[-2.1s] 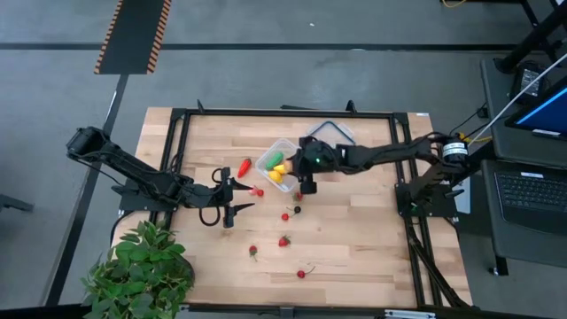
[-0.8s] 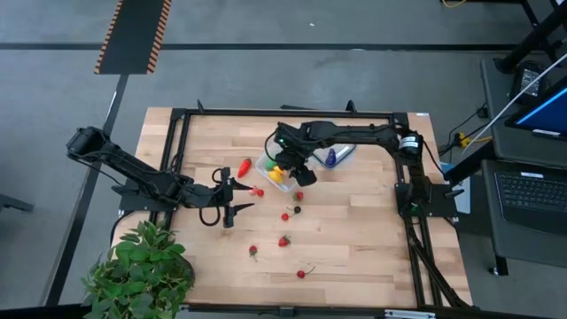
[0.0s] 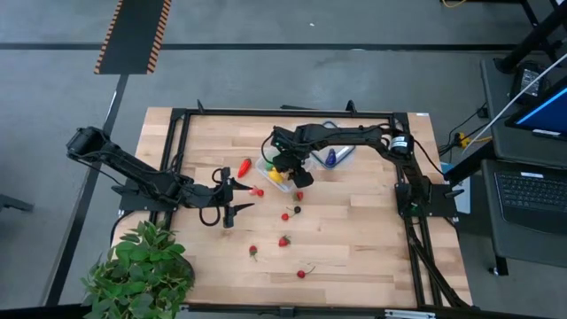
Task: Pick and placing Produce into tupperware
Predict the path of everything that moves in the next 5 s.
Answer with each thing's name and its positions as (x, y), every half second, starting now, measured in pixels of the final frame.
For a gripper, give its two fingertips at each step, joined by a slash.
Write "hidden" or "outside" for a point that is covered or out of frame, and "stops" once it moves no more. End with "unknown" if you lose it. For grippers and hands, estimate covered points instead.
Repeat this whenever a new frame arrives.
robot's left gripper: (253, 189)/(254, 203) (253, 189)/(254, 203) (253, 189)/(254, 203) (253, 189)/(254, 203) (253, 189)/(254, 203) (254, 186)/(256, 199) (257, 194)/(257, 207) (266, 202)/(265, 215) (275, 219)/(275, 230) (279, 230)/(281, 242) (279, 237)/(283, 248)
robot's right gripper: (288, 180)/(284, 171) (287, 181)/(283, 170) (283, 172)/(282, 167) (284, 163)/(284, 163) (296, 163)/(296, 163) (314, 173)/(314, 173) (326, 194)/(326, 193) (327, 202)/(327, 202) stops

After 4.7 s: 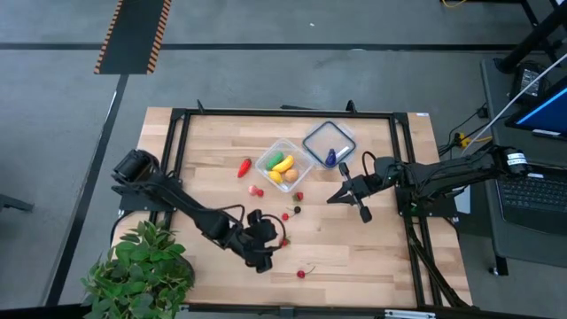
large red strawberry: (284, 241) hidden hidden hidden (296, 244) stops
robot's left gripper: (278, 235)/(281, 247) (279, 237)/(283, 248) (286, 245)/(288, 255) (283, 237)/(288, 247) (280, 240)/(285, 250) (283, 240)/(285, 251) (284, 240)/(284, 251) (283, 226)/(283, 237) (287, 213)/(286, 223) (286, 212)/(286, 222) (286, 217)/(286, 226)

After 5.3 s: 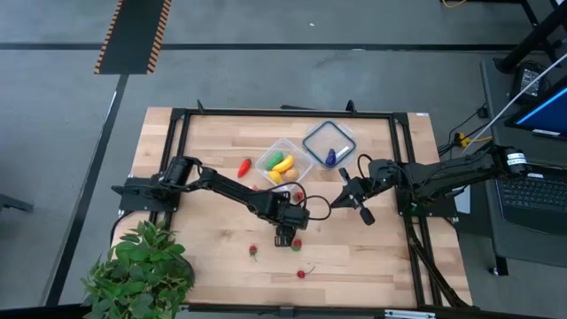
red cherry: hidden hidden hidden hidden hidden hidden (264, 204) (267, 195) (272, 184) (280, 174) (289, 168)
robot's left gripper: (290, 217)/(290, 227) (287, 217)/(287, 223) (283, 220)/(283, 221) (280, 215)/(280, 215) (275, 209)/(275, 209) (273, 206)/(273, 206) (270, 202)/(270, 202) (271, 193)/(271, 193) (276, 181)/(276, 181) (284, 169)/(284, 169) (297, 161)/(297, 161)

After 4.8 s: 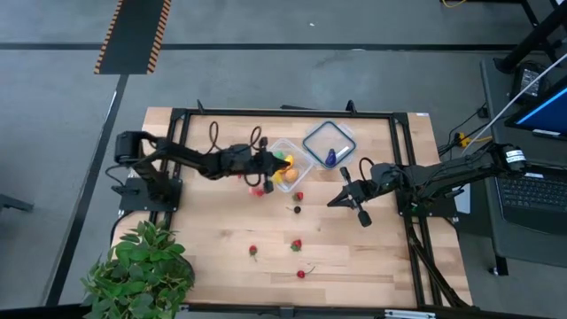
robot's left gripper: (291, 164)/(291, 164) (301, 161)/(301, 161) (306, 166)/(306, 166) (306, 166)/(306, 166) (306, 163)/(306, 166) (306, 179)/(306, 180) (296, 199)/(296, 200) (271, 208)/(271, 210) (269, 212)/(268, 216) (269, 208)/(269, 210) (268, 210)/(268, 210)
robot's right gripper: (328, 206)/(328, 206) (328, 206)/(328, 206) (328, 206)/(328, 206) (328, 206)/(328, 206) (328, 206)/(328, 206) (328, 206)/(328, 206) (328, 207)/(328, 206) (327, 205)/(327, 205) (323, 206)/(322, 201) (309, 213)/(306, 200) (310, 217)/(306, 203)

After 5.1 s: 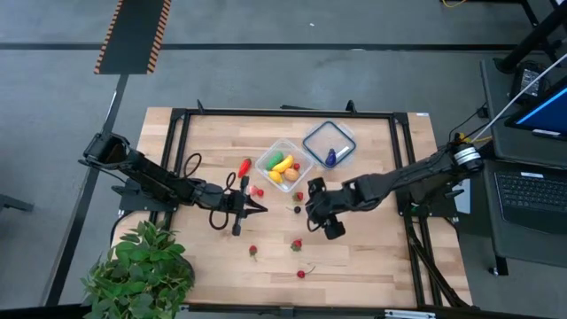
robot's right gripper: (311, 220)/(306, 207) (313, 239)/(305, 227) (304, 247)/(295, 237) (303, 250)/(294, 239) (302, 248)/(294, 237) (303, 252)/(295, 242) (303, 252)/(294, 241) (301, 249)/(294, 241) (299, 244)/(294, 238) (297, 234)/(293, 227) (300, 224)/(297, 216)

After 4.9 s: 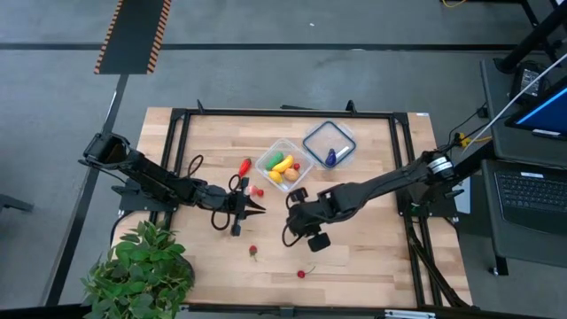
large red strawberry: hidden (302, 215) (315, 214) (324, 214) (323, 203) (315, 191) (308, 177) (295, 172) (286, 175) stops
robot's left gripper: (266, 210)/(266, 212) (269, 209)/(269, 209) (270, 208)/(270, 209) (271, 204)/(271, 204) (272, 202)/(271, 204) (272, 196)/(272, 200) stops
robot's right gripper: (297, 228)/(294, 220) (303, 221)/(301, 212) (314, 218)/(312, 209) (325, 221)/(322, 212) (320, 206)/(320, 197) (316, 199)/(316, 191) (305, 179)/(306, 171) (298, 177)/(298, 169) (287, 179)/(285, 172) (287, 183)/(284, 176) (285, 185)/(283, 179)

